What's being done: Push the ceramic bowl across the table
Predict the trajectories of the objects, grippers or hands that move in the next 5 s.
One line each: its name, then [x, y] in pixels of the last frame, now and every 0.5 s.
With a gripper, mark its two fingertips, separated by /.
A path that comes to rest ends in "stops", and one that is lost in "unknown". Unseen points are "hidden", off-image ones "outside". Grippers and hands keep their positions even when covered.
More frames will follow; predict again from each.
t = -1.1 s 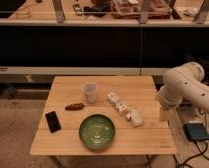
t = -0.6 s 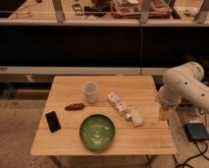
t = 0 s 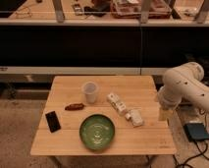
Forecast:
green ceramic bowl: [97, 132] [97, 132] [97, 132] [97, 132] [97, 132] [97, 132] [97, 132] [97, 132] [96, 131] [96, 131] [93, 130]
robot's right gripper: [161, 120]/[156, 100] [161, 120]/[156, 100] [161, 120]/[156, 100] [158, 122]/[153, 102] [138, 143]/[133, 123] [136, 145]/[131, 125] [124, 141]/[122, 122] [117, 133]/[116, 126] [116, 133]/[116, 131] [119, 132]/[119, 130] [114, 134]/[114, 132]

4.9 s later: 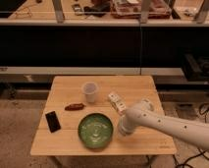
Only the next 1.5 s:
green ceramic bowl: [96, 131] [83, 130] [70, 128] [58, 127]
black smartphone: [53, 122] [50, 120] [47, 119] [44, 118]
robot's right gripper: [116, 134]/[116, 132] [103, 133]/[103, 131] [84, 133]/[84, 131] [76, 131]/[76, 128]

